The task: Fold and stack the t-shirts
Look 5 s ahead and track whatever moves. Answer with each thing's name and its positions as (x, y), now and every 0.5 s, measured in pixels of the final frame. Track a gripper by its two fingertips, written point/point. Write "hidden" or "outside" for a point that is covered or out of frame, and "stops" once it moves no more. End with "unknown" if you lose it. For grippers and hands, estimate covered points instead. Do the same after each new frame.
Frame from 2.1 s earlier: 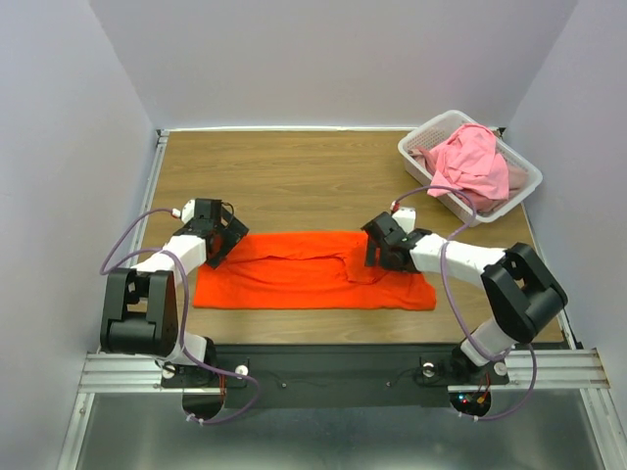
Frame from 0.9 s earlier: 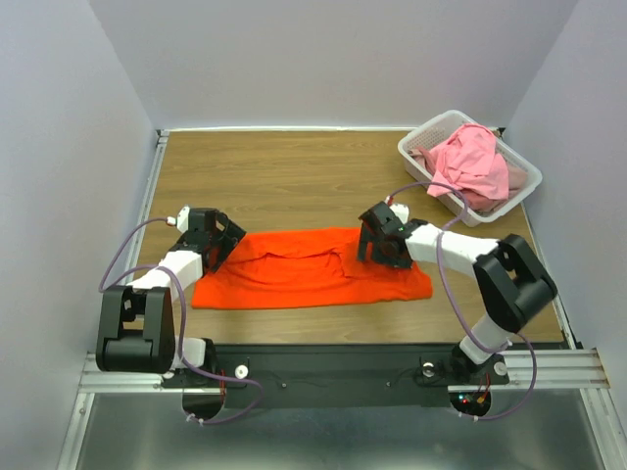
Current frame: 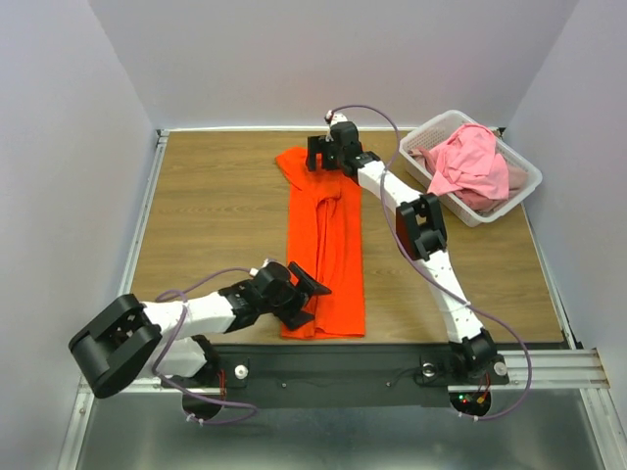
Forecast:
orange t-shirt: (324, 243) (328, 243) (328, 243) (328, 243) (328, 243) (328, 239) (327, 233) (326, 220) (324, 208) (324, 205) (323, 203)
robot's left gripper: (313, 316)/(329, 291) (314, 310)/(338, 289) (281, 330)/(308, 311) (299, 333)/(310, 327) (304, 333)/(304, 333) (305, 334)/(305, 334) (306, 332)/(306, 332) (309, 278)/(309, 278) (300, 233)/(300, 233) (296, 221)/(296, 221) (283, 217)/(302, 207)
robot's right gripper: (305, 163)/(329, 159) (302, 163)/(326, 159) (350, 193)/(378, 193) (367, 284)/(389, 288) (366, 316)/(387, 323) (369, 326)/(380, 330) (372, 319)/(372, 319) (357, 265)/(357, 265) (349, 216)/(349, 216) (353, 203)/(353, 203) (352, 198)/(360, 200)

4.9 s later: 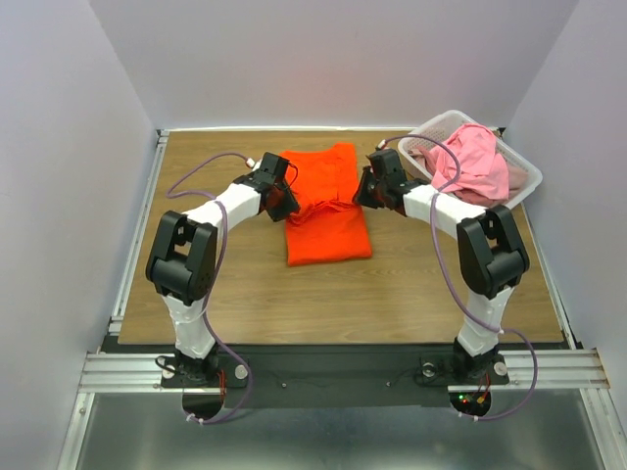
orange t-shirt: (323, 203) (323, 203) (323, 203) (323, 208) (326, 253) (328, 241) (326, 235) (323, 233) (323, 233) (323, 233) (313, 225)
robot's left gripper: (288, 215)/(298, 210) (274, 233)/(301, 219) (294, 260)/(306, 253) (307, 268)/(307, 268) (326, 313)/(326, 313) (316, 279)/(316, 279) (293, 245)/(293, 245) (271, 244)/(293, 228) (265, 248)/(289, 232) (271, 255)/(294, 240) (279, 225)/(279, 225)
robot's right gripper: (355, 198)/(358, 199) (345, 208)/(372, 213) (357, 251)/(375, 257) (364, 261)/(364, 261) (384, 273)/(385, 273) (373, 231)/(374, 232) (354, 199)/(355, 199) (335, 198)/(348, 201) (340, 198)/(367, 204) (360, 242)/(388, 248) (372, 250)/(399, 256)

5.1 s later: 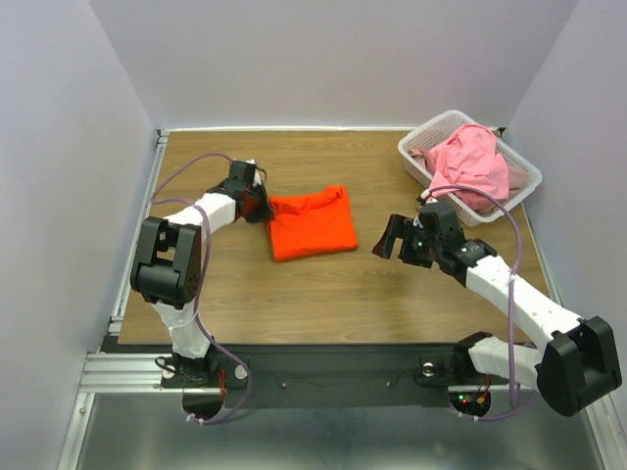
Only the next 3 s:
orange t-shirt: (311, 223) (268, 196) (226, 179) (205, 176) stops
robot's left gripper: (273, 216)/(273, 216) (238, 173)/(238, 173) (190, 173)/(190, 173) (154, 164)/(175, 164) (172, 141)/(202, 128) (257, 244)/(286, 232) unknown
robot's right gripper: (372, 251)/(400, 257) (373, 253)/(401, 258) (377, 250)/(406, 254) (379, 250)/(408, 254) (383, 246)/(412, 252) (393, 251)/(420, 260) unknown

